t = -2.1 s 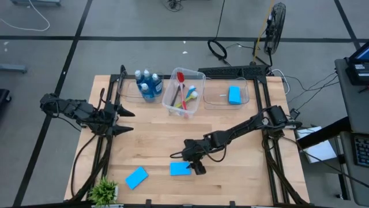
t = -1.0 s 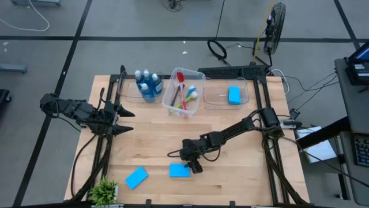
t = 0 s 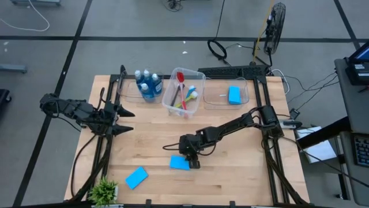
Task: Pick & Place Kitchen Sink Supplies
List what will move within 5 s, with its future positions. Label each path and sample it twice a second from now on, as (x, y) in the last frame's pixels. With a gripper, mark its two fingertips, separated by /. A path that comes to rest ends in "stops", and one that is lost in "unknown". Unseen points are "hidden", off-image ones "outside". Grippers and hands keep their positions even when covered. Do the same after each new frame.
blue sponge: (180, 162) (180, 158) (191, 148) (185, 139) (185, 132) (184, 125) (208, 98) (223, 77) (231, 88) (227, 88) (227, 91)
robot's left gripper: (136, 116)/(134, 129) (136, 116)/(134, 129) (136, 116)/(134, 129) (136, 115)/(133, 127) (137, 113)/(135, 125) (144, 117)/(143, 130) (145, 116)/(145, 130) (146, 115)/(146, 129) stops
robot's right gripper: (196, 156)/(195, 151) (196, 152)/(196, 152) (198, 144)/(198, 144) (192, 137)/(192, 137) (185, 133)/(185, 133) (192, 126)/(192, 126) (215, 101)/(215, 101) (231, 81)/(231, 81) (237, 89)/(237, 89) (231, 90)/(231, 90) (230, 92)/(230, 92)

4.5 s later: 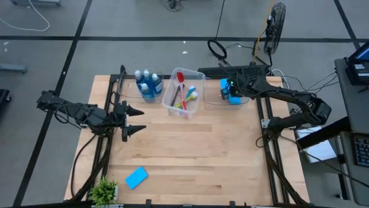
blue sponge: (227, 88) (227, 91) (227, 94) stops
robot's left gripper: (145, 113)/(146, 126) (145, 113)/(146, 126) (145, 113)/(146, 126) (145, 113)/(146, 126) (145, 113)/(146, 126) (145, 113)/(146, 126) (145, 114)/(146, 126) (145, 114)/(146, 126) (145, 115)/(146, 126) (144, 117)/(146, 127) (142, 135)/(143, 142)
robot's right gripper: (231, 90)/(231, 90) (230, 92)/(230, 92) (230, 94)/(230, 94) (229, 94)/(231, 94) (224, 88)/(226, 88) (226, 84)/(226, 84) (230, 88)/(230, 88) (229, 102)/(229, 102) (232, 107)/(232, 107) (237, 107)/(237, 107) (238, 109)/(238, 109)

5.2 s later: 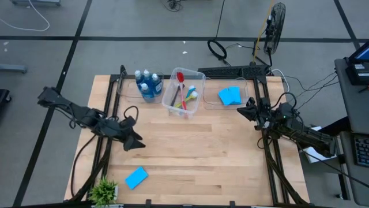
robot's left gripper: (143, 139)/(145, 146) (141, 147)/(146, 155) (138, 152)/(146, 159) (139, 151)/(146, 160) (136, 157)/(144, 165) (128, 167)/(137, 176) (131, 170)/(139, 180) (130, 169)/(138, 179) (131, 168)/(137, 178) (135, 169)/(138, 174) (138, 172)/(138, 172)

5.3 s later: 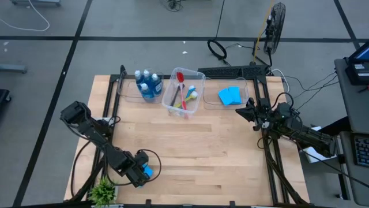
blue sponge: (142, 175) (143, 176) (143, 176) (143, 176) (145, 175) (154, 172) (169, 164) (185, 148) (198, 120) (200, 98) (199, 91)
robot's left gripper: (140, 169)/(141, 171) (137, 168)/(143, 175) (139, 166)/(145, 173) (139, 168)/(144, 175) (143, 169)/(143, 170) (151, 167)/(151, 167) (164, 163)/(165, 163) (184, 147)/(184, 147) (198, 114)/(198, 114) (200, 92)/(200, 92) (197, 84)/(197, 84)
robot's right gripper: (236, 110)/(236, 110) (236, 110)/(236, 110) (235, 111)/(235, 111) (235, 111)/(235, 111) (235, 109)/(235, 109) (235, 109)/(235, 109) (235, 111)/(235, 111) (237, 111)/(237, 111) (231, 109)/(230, 107) (225, 101)/(224, 97) (213, 95)/(213, 90)

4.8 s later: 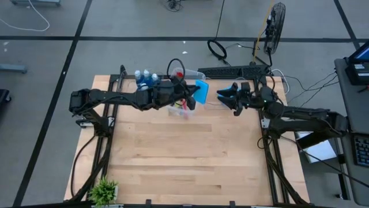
blue sponge: (200, 92) (198, 89) (200, 90) (201, 91) (204, 90) (207, 89) (210, 87) (221, 86) (222, 89) (220, 92) (218, 95)
robot's left gripper: (199, 86)/(199, 86) (196, 83)/(196, 83) (197, 83)/(197, 83) (198, 84)/(198, 84) (202, 87)/(202, 87) (202, 87)/(202, 87) (200, 84)/(203, 87) (187, 74)/(194, 83) (170, 75)/(177, 85) (164, 77)/(171, 87) (153, 83)/(159, 92)
robot's right gripper: (218, 96)/(218, 92) (207, 92)/(207, 87) (205, 90)/(206, 84) (205, 90)/(206, 84) (204, 91)/(206, 86) (205, 88)/(205, 88) (209, 85)/(209, 85) (221, 81)/(221, 81) (222, 83)/(222, 83) (219, 88)/(219, 87) (218, 90)/(218, 90)

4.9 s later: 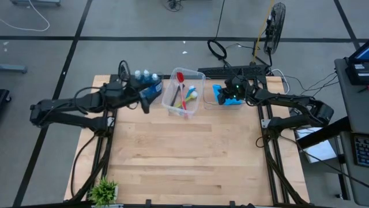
robot's left gripper: (155, 82)/(161, 91) (150, 87)/(155, 96) (149, 89)/(155, 97) (144, 94)/(148, 104) (139, 97)/(141, 109) (137, 104)/(138, 115) (139, 107)/(140, 118) (139, 107)/(139, 117) (138, 106)/(140, 117) (139, 108)/(140, 119) (141, 111)/(141, 122)
robot's right gripper: (218, 90)/(218, 90) (218, 92)/(220, 91) (217, 92)/(221, 90) (222, 85)/(225, 82) (232, 87)/(236, 84) (238, 95)/(241, 91) (237, 102)/(240, 99) (231, 107)/(232, 104) (228, 117)/(229, 113) (228, 117)/(229, 113) (228, 122)/(228, 117)

